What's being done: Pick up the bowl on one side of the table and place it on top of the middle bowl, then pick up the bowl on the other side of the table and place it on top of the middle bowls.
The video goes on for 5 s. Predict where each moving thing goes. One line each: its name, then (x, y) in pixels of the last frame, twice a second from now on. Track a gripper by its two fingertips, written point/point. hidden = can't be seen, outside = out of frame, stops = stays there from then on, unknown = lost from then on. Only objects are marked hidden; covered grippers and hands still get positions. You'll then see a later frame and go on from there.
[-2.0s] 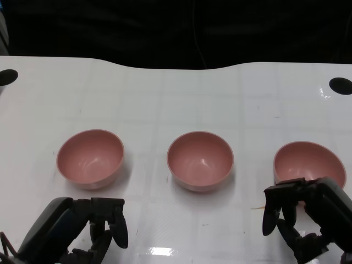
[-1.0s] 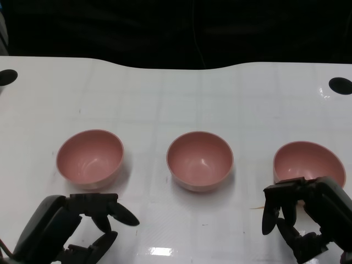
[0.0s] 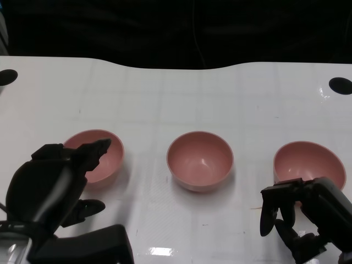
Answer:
pink bowl: (91, 160) (91, 160) (88, 159) (95, 148) (133, 133) (171, 119) (186, 130) (201, 141) (203, 150) (203, 157) (201, 159)
left gripper: (105, 206)/(110, 140) (111, 197)/(114, 143) (108, 194)/(113, 164) (115, 182)/(118, 154) (145, 171)/(148, 145) (175, 160)/(177, 136) (185, 169)/(191, 146) (195, 179)/(204, 155) (197, 186)/(213, 153) (195, 193)/(221, 147) (192, 198)/(217, 140)
right gripper: (276, 220)/(263, 235) (274, 220)/(262, 236) (273, 219)/(260, 235) (273, 219)/(260, 235) (273, 220)/(260, 237) (273, 221)/(260, 238) (271, 221)/(259, 238) (270, 221)/(257, 238) stops

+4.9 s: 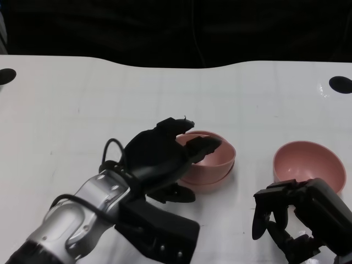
pink bowl: (309, 173) (309, 173) (309, 173) (309, 173) (309, 173) (309, 173) (313, 173) (317, 167) (306, 145) (271, 120) (227, 119)
left gripper: (195, 197)/(221, 142) (180, 202)/(202, 132) (150, 218)/(171, 173) (124, 226)/(146, 222) (116, 229)/(137, 243) (119, 230)/(138, 245) (122, 230)/(139, 246) stops
right gripper: (268, 222)/(255, 239) (268, 221)/(256, 239) (268, 221)/(255, 238) (272, 204)/(253, 204) (281, 202)/(260, 183) (294, 210)/(274, 169) (306, 212)/(289, 166) (310, 202)/(297, 170) (297, 184)/(287, 158) (264, 161)/(260, 142) (233, 157)/(228, 136)

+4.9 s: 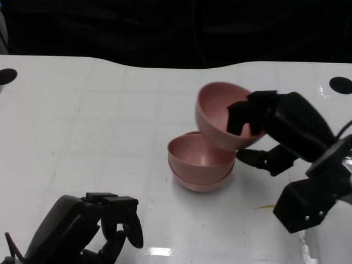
pink bowl: (232, 116) (208, 129) (205, 137) (202, 145) (201, 154) (201, 153) (201, 152) stops
right gripper: (237, 155)/(232, 134) (216, 167)/(211, 148) (219, 169)/(201, 149) (220, 172)/(192, 150) (221, 180)/(192, 149) (227, 197)/(193, 157) (233, 214)/(194, 164) (232, 217)/(194, 167) (232, 219)/(194, 169) (236, 209)/(205, 160) (252, 214)/(228, 191)

